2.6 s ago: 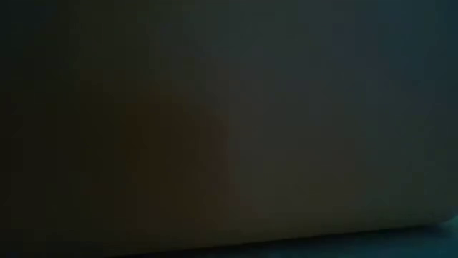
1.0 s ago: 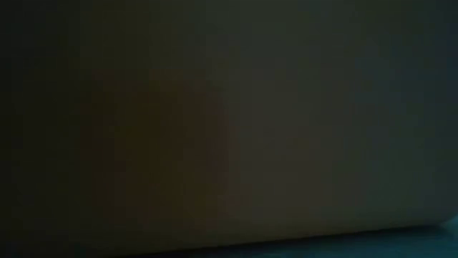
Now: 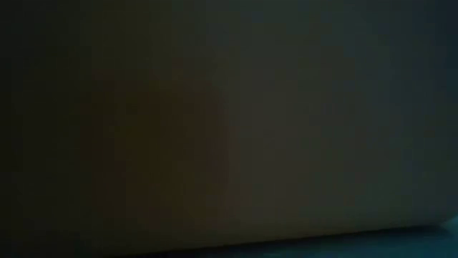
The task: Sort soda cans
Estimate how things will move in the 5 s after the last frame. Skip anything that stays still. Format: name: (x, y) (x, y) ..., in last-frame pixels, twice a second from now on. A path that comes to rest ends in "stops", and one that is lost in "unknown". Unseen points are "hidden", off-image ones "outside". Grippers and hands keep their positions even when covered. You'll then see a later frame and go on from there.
beige plastic bin: (229, 120) (229, 120) (229, 120) (229, 120) (229, 120) (229, 120) (229, 121) (229, 123) (229, 125) (224, 124) (207, 111)

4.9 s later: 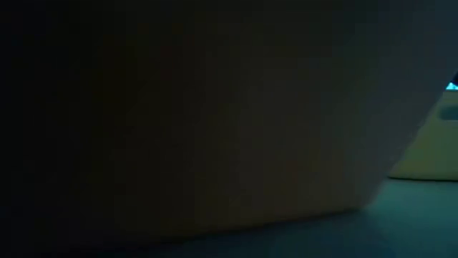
beige plastic bin: (204, 109) (220, 120) (229, 127) stops

